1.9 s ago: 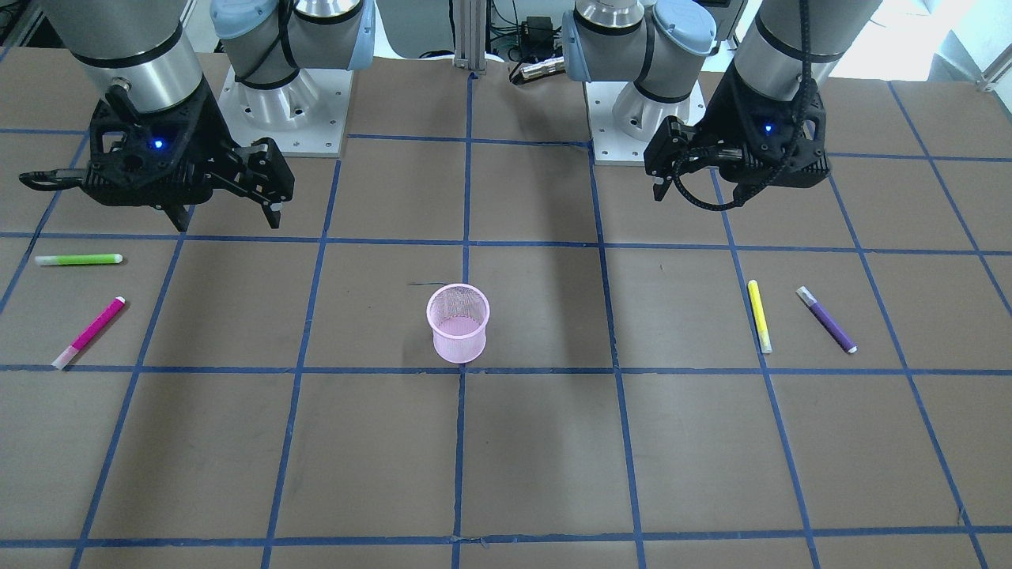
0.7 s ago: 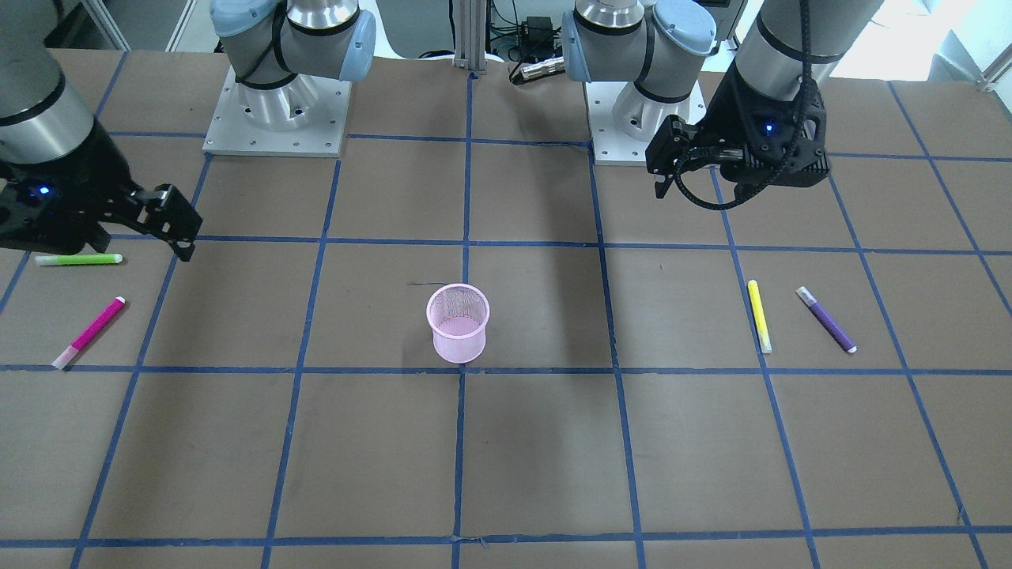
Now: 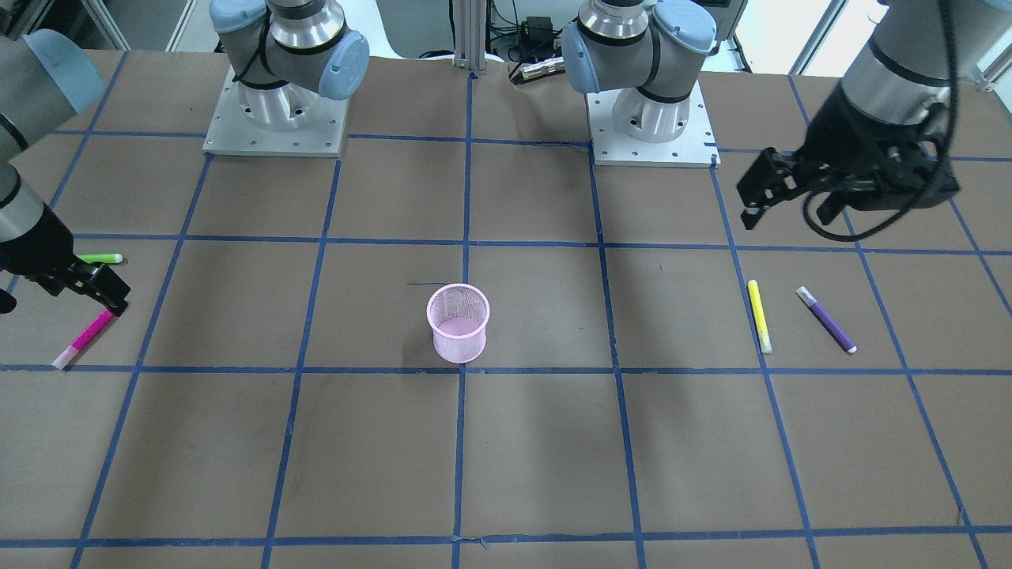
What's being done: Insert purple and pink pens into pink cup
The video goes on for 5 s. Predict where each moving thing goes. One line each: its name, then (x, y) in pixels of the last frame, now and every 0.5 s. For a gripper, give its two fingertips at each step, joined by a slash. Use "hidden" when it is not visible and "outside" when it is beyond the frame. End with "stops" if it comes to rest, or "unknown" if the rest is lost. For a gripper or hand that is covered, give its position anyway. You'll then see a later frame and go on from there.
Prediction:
pink pen: (89, 333) (89, 333) (89, 333) (88, 333) (87, 332) (99, 309) (179, 286) (316, 276) (448, 268) (465, 280) (473, 296)
purple pen: (827, 319) (827, 319) (827, 319) (827, 319) (827, 319) (827, 319) (832, 318) (842, 314) (853, 311) (877, 303) (878, 302)
robot's left gripper: (813, 220)/(744, 224) (916, 252)/(864, 273) (922, 282)/(885, 308) (898, 316)/(864, 341) (879, 331)/(847, 356) (869, 334)/(839, 357) (856, 339)/(834, 356) (840, 341)/(834, 345) (879, 336)/(873, 341) (929, 324)/(920, 329) (905, 331)/(895, 336)
robot's right gripper: (120, 310)/(62, 292) (138, 325)/(91, 306) (132, 318)/(90, 300) (127, 313)/(97, 299) (121, 308)/(111, 303) (113, 281)/(103, 277) (222, 246)/(212, 243) (383, 245)/(375, 240) (475, 241)/(468, 234) (504, 254)/(499, 246) (504, 266)/(498, 257)

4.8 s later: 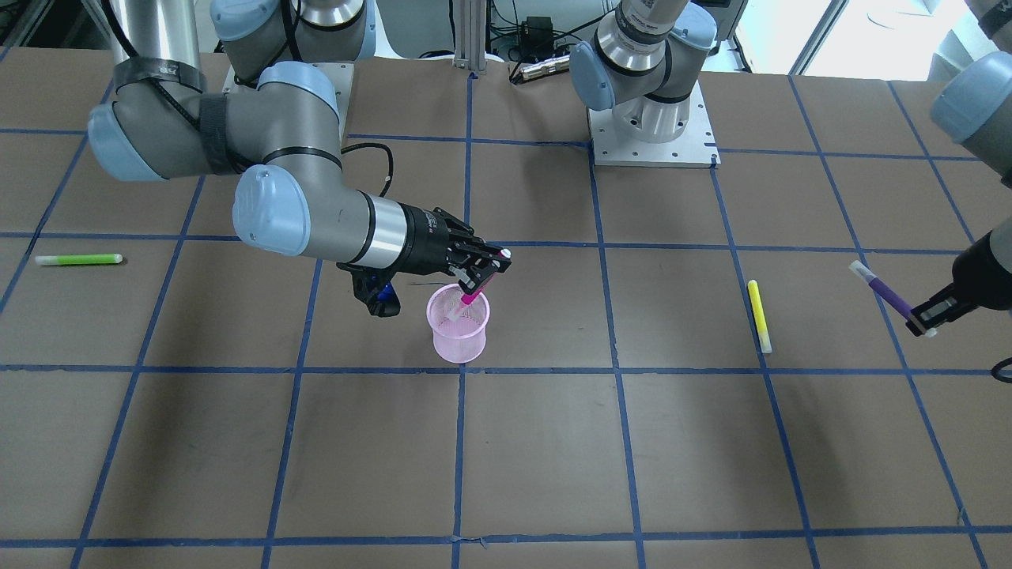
pink pen: (476, 288) (467, 308) (462, 321) stops
purple pen: (892, 299) (856, 307) (795, 316) (686, 323) (577, 331) (518, 331) (491, 326) (468, 323) stops
robot's left gripper: (921, 326)/(911, 331) (881, 336)/(871, 342) (855, 344)/(845, 351) (755, 373)/(744, 380) (603, 367)/(592, 374) (526, 341)/(515, 347) (502, 332)/(491, 339) (492, 336)/(482, 343) (488, 339)/(478, 345) (487, 327)/(468, 339) (497, 307)/(445, 338)
robot's right gripper: (505, 263)/(500, 254) (498, 271)/(491, 260) (477, 299)/(450, 259) (390, 283)/(346, 255) (273, 261)/(206, 243) (263, 254)/(183, 242) stops

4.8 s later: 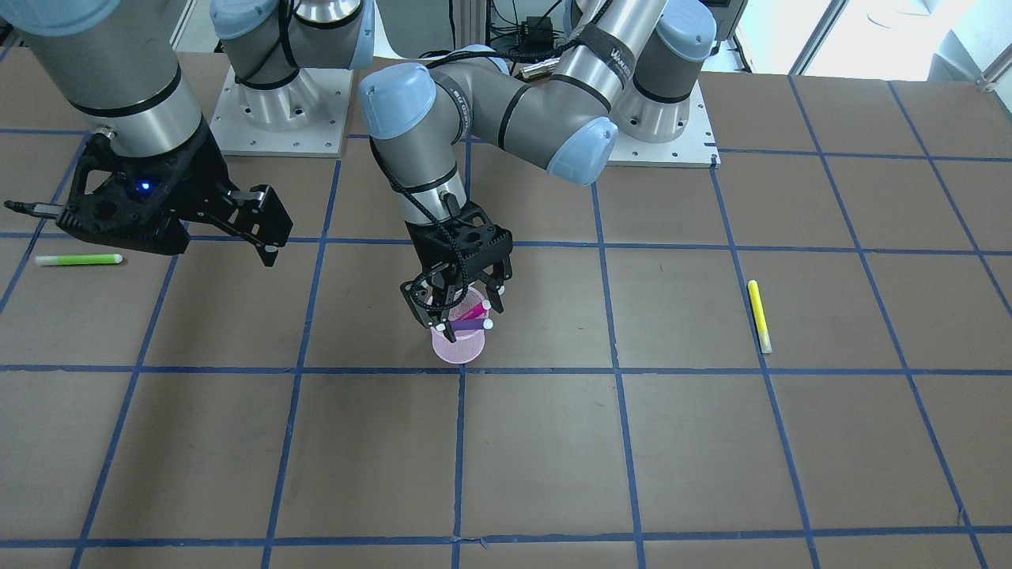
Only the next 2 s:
robot's left gripper: (495, 314)/(453, 340) (503, 307)/(443, 334) (572, 325)/(502, 338) (711, 295)/(641, 306) (734, 230)/(662, 225)

